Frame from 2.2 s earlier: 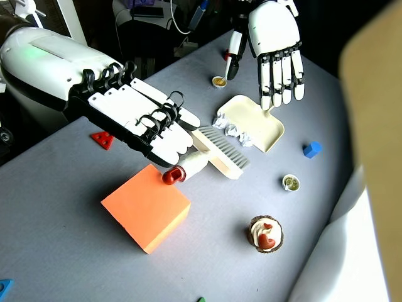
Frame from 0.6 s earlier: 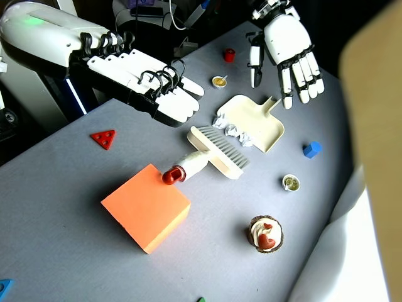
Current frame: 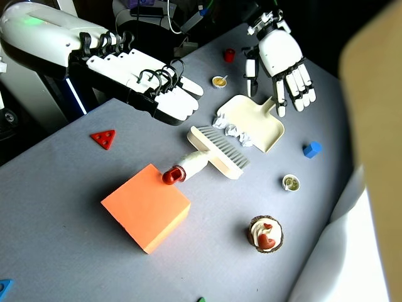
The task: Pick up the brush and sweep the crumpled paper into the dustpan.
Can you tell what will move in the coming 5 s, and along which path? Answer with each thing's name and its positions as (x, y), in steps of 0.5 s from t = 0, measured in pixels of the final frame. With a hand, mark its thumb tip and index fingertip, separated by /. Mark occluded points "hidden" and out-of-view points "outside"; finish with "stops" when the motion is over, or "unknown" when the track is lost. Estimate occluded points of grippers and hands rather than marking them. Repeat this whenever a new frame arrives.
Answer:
left robot hand: (119, 96)/(201, 93) (119, 95)/(200, 92) (119, 93)/(200, 90) (126, 91)/(201, 85) (132, 89)/(203, 79) (131, 111)/(201, 89) (133, 137)/(201, 105) (145, 143)/(208, 116) (158, 149)/(215, 127) (168, 156)/(224, 139) (178, 164)/(233, 152)
right robot hand: (251, 96)/(281, 116) (252, 97)/(280, 117) (252, 98)/(279, 118) (254, 100)/(275, 117) (256, 102)/(272, 116) (261, 103)/(274, 116) (265, 104)/(279, 116) (266, 104)/(280, 115) stops

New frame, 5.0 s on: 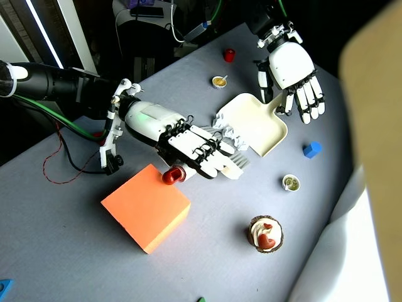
cream brush with red-tipped handle: (209, 156) (209, 156) (209, 155) (206, 153) (204, 152) (205, 146) (209, 140) (215, 133) (222, 127) (229, 119) (235, 114)
left robot hand: (178, 164)/(233, 152) (183, 164)/(236, 157) (188, 164)/(232, 160) (193, 160)/(208, 158) (194, 158)/(209, 161) (201, 146)/(216, 154) (209, 136)/(223, 147) (218, 128)/(232, 140) (227, 120)/(240, 132) (235, 112)/(247, 124) (239, 108)/(251, 120)

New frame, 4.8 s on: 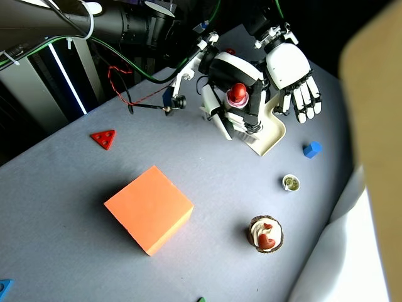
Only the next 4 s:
cream brush with red-tipped handle: (234, 114) (236, 113) (228, 125) (235, 114) (233, 109) (222, 117) (206, 131) (191, 146) (182, 154)
left robot hand: (239, 107)/(250, 120) (239, 109)/(252, 121) (230, 121)/(244, 134) (237, 111)/(251, 123) (237, 107)/(250, 118) (225, 114)/(240, 126) (207, 128)/(223, 138) (188, 142)/(206, 151) (177, 150)/(196, 159)
right robot hand: (264, 103)/(278, 112) (264, 103)/(278, 112) (264, 103)/(278, 112) (264, 103)/(278, 112) (264, 103)/(277, 112) (264, 103)/(280, 114) (264, 104)/(288, 118) (264, 105)/(296, 122) (264, 106)/(301, 124)

